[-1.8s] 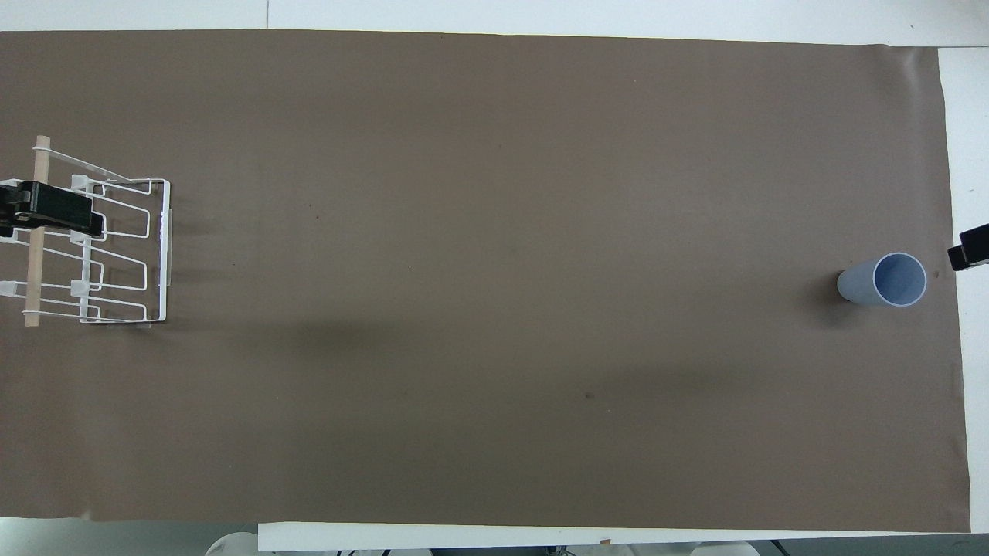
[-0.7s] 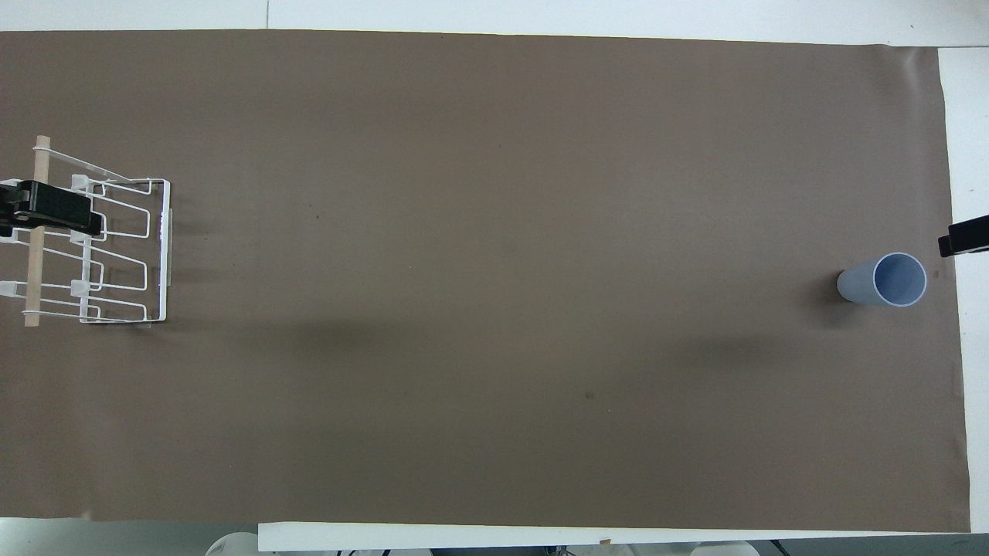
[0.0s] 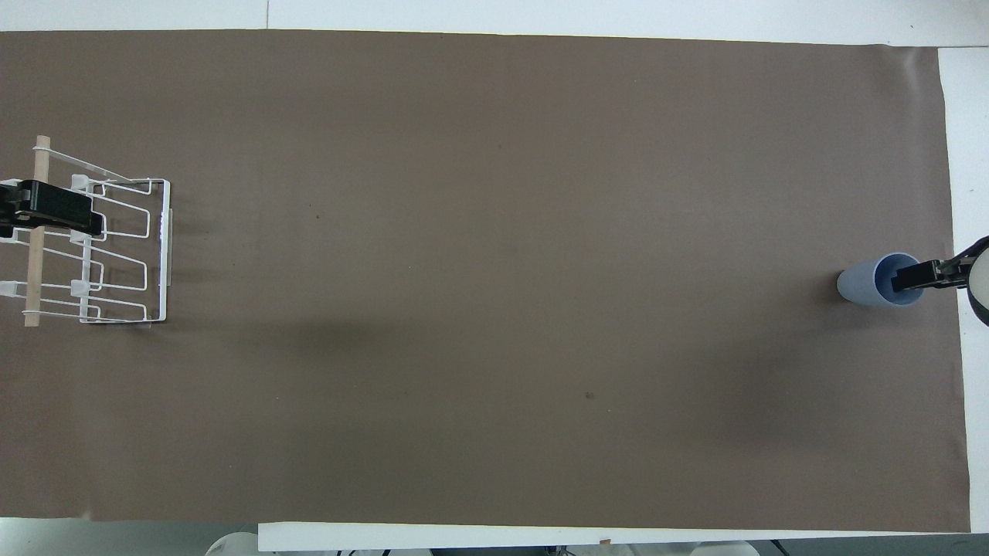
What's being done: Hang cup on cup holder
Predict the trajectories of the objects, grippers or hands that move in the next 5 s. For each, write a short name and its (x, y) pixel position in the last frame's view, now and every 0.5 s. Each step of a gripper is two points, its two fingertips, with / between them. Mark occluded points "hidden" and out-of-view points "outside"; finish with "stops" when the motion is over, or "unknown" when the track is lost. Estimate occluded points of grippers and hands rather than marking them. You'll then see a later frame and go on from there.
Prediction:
light blue cup: (884, 280) (884, 280) (876, 282) (848, 274) (717, 259) (568, 248) (467, 247) (445, 247) (445, 250) (390, 241) (278, 220)
robot's left gripper: (90, 224)/(7, 227) (90, 224)/(7, 228) (103, 235)/(21, 245) (110, 226)/(33, 263) (207, 217)/(160, 286) (296, 187)/(290, 273) (394, 196)/(399, 278) (435, 206)/(440, 275) (438, 213)/(440, 276) (398, 205)/(394, 267) (278, 184)/(266, 244)
robot's right gripper: (954, 281)/(895, 284) (939, 284)/(888, 288) (896, 281)/(889, 282) (869, 272)/(866, 272) (727, 256)/(725, 256) (584, 259)/(582, 258) (479, 265)/(477, 263) (468, 260)/(466, 259) (468, 263)/(466, 261) (501, 256)/(478, 222) (683, 207)/(654, 169)

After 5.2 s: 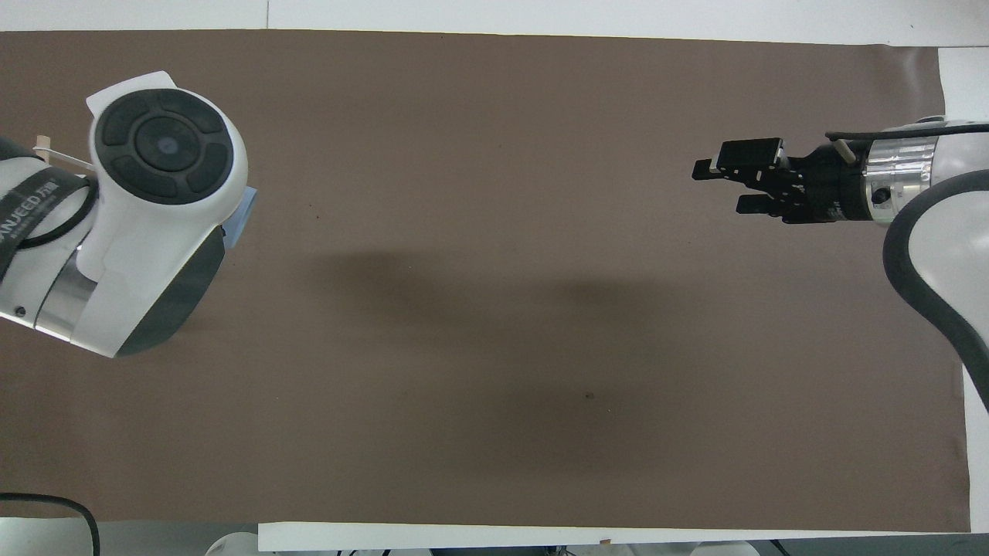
light blue cup: (216, 210) (57, 142) (46, 133) (45, 154) (90, 174) (108, 186) hidden (114, 188) stops
robot's left gripper: (193, 169)/(175, 228) (82, 122)/(51, 178) (57, 105)/(31, 159) (52, 132)/(32, 185) (77, 148)/(59, 201) (66, 113)/(48, 179) (43, 106)/(10, 174) outside (55, 214)/outside (66, 236)/outside (94, 223)/(9, 224)
robot's right gripper: (744, 203)/(702, 175) (874, 212)/(799, 206) (974, 236)/(880, 230) outside/(911, 250) outside/(909, 261) outside/(920, 263) stops

